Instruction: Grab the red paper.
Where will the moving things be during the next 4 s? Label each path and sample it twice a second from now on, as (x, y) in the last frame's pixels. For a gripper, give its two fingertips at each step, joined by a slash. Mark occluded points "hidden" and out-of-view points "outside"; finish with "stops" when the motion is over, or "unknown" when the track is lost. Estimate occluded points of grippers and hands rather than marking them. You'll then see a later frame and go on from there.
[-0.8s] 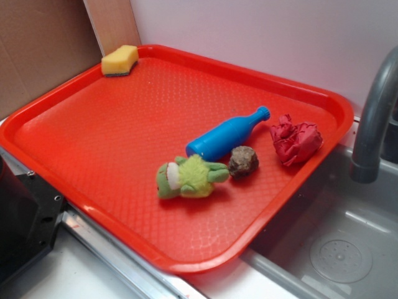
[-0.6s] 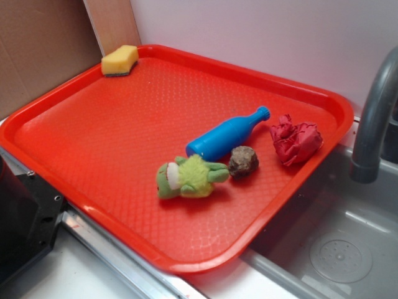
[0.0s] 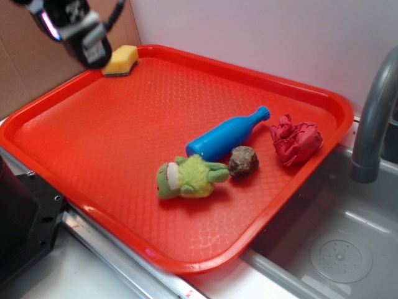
crumpled red paper: (296, 141) (296, 141) (296, 141) (296, 141) (296, 141) (296, 141) (300, 141) (302, 135) (220, 131)
blue plastic bottle: (225, 136) (225, 136) (225, 136) (225, 136) (225, 136) (222, 136) (223, 136) (223, 136) (173, 135)
green plush frog: (190, 178) (190, 178) (190, 178) (190, 178) (190, 178) (190, 178) (190, 178) (190, 178) (167, 195)
brown rock: (243, 162) (243, 162) (243, 162) (243, 162) (243, 162) (243, 162) (243, 162) (243, 162) (203, 179)
robot's right gripper: (78, 37)/(105, 56) (178, 91)/(195, 123) (184, 75)/(197, 105) (185, 76)/(198, 106) (257, 106)/(269, 136) (269, 122)/(277, 156) (292, 133)/(301, 169) (311, 129)/(320, 156) (245, 141)/(256, 164)

